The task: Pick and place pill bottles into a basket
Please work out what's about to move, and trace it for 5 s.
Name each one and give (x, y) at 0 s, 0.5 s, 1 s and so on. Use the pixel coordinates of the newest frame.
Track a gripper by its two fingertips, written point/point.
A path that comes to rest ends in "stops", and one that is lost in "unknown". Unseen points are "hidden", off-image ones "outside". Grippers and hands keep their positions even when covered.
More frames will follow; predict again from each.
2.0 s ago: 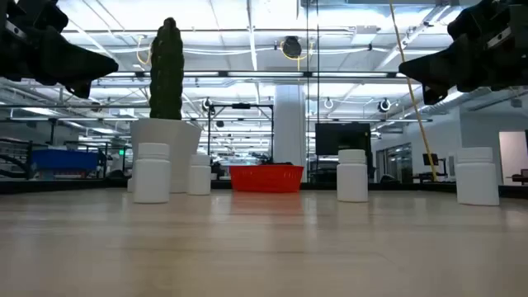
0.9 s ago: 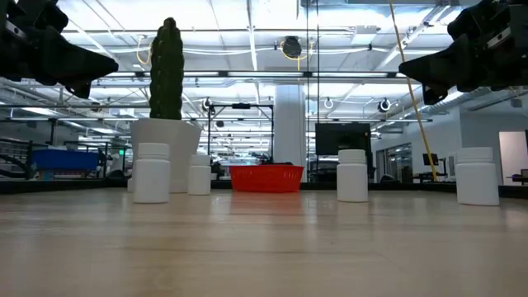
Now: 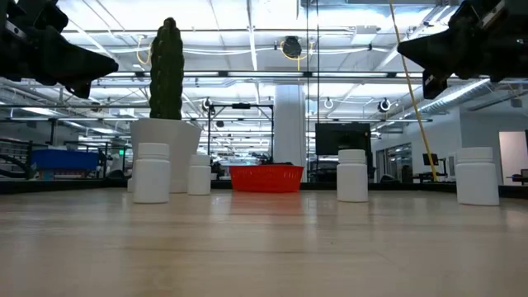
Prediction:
white pill bottle: (477, 177) (477, 177) (477, 177) (477, 177) (477, 177) (477, 177) (477, 177) (477, 177) (477, 177) (470, 175) (426, 162)
robot's right gripper: (398, 56)/(398, 56) (397, 29)/(397, 29) (370, 33)/(368, 35) (453, 69)/(439, 78) (494, 119)/(471, 122) (489, 139)/(469, 138) (475, 145)/(457, 142) (477, 147)/(464, 146) (480, 153)/(468, 151) (475, 152)/(467, 150) (424, 138)/(419, 137)

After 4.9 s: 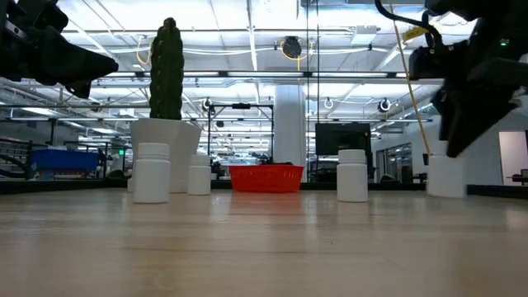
white pill bottle: (446, 169) (352, 127) (295, 73) (271, 104) (266, 132) (264, 155) (267, 165) (272, 168) (271, 167) (262, 167) (260, 173)
robot's right gripper: (442, 144)/(435, 143) (346, 103)/(348, 101) (297, 40)/(302, 43) (269, 96)/(274, 96) (263, 122)/(268, 123) (264, 146)/(268, 146) (267, 155)/(271, 155) (273, 157)/(276, 157) (269, 156)/(272, 155) (262, 155)/(265, 155) (261, 164)/(264, 163)

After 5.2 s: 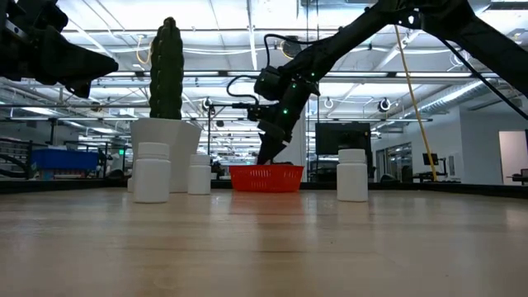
robot's right gripper: (260, 165)/(264, 164) (260, 165)/(264, 164) (254, 161)/(257, 159) (256, 162)/(259, 161) (255, 167)/(259, 166) (258, 168)/(264, 165) (282, 156)/(285, 155) (316, 111)/(313, 120) (357, 125)/(349, 130) (356, 142)/(348, 145) (354, 148)/(345, 152)

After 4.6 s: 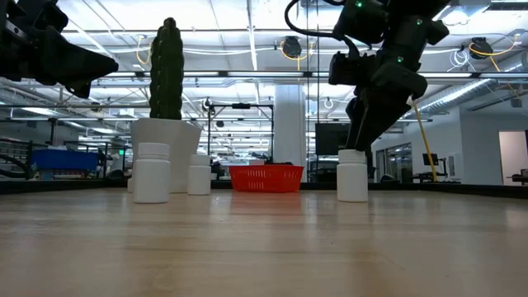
white pill bottle: (352, 176) (352, 176) (352, 176) (350, 176) (309, 153) (285, 114) (281, 120) (274, 146) (268, 162) (263, 164) (258, 172)
robot's right gripper: (356, 144)/(348, 147) (353, 151)/(345, 154) (355, 156)/(348, 158) (350, 155)/(346, 156) (310, 133)/(309, 133) (286, 100)/(289, 99) (281, 101)/(285, 101) (271, 138)/(274, 137) (268, 150)/(270, 149) (262, 151)/(265, 151) (259, 166)/(261, 166)

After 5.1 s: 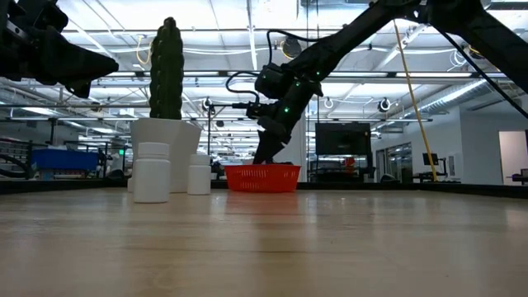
robot's right gripper: (257, 166)/(260, 165) (256, 166)/(259, 165) (252, 165)/(255, 163) (253, 166)/(257, 163) (249, 144)/(252, 142) (211, 116)/(212, 121) (202, 128)/(206, 128) (202, 131)/(208, 135) (199, 144)/(205, 147) (196, 151)/(204, 154) (194, 158)/(201, 160)

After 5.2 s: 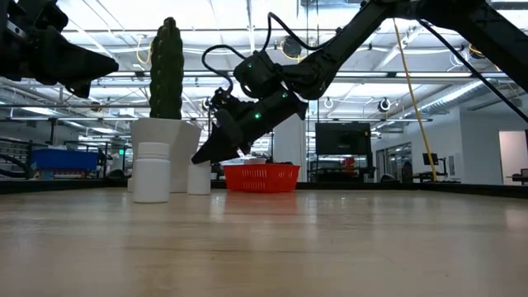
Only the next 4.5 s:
white pill bottle: (199, 175) (199, 175) (214, 152) (266, 115) (280, 139) (276, 162) (271, 174) stops
robot's right gripper: (197, 161)/(203, 163) (199, 161)/(203, 163) (211, 134)/(215, 137) (262, 99)/(267, 101) (276, 125)/(281, 127) (273, 152)/(278, 153) (267, 161)/(273, 162) stops

